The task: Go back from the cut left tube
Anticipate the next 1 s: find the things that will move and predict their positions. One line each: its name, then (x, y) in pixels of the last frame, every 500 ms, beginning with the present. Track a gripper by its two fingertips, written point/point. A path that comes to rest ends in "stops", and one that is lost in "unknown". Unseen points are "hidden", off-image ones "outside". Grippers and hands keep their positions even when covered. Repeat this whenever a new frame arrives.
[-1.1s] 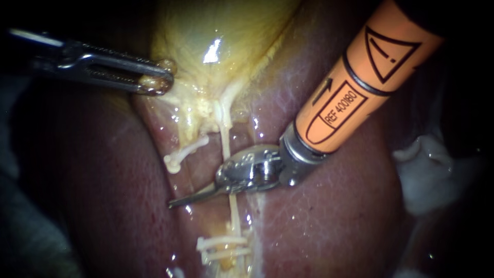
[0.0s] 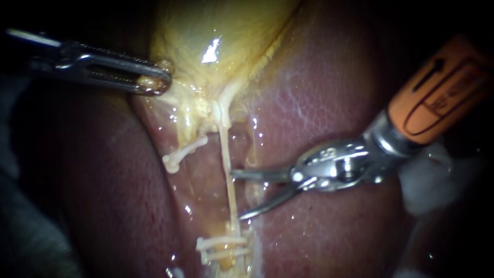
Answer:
yellow gallbladder: (220, 53) (221, 54) (228, 59)
left gripper: (171, 73)/(167, 85) (174, 74)/(170, 87) (189, 83)/(184, 96)
right gripper: (232, 174)/(239, 219) (290, 147)/(293, 196) (300, 140)/(303, 189)

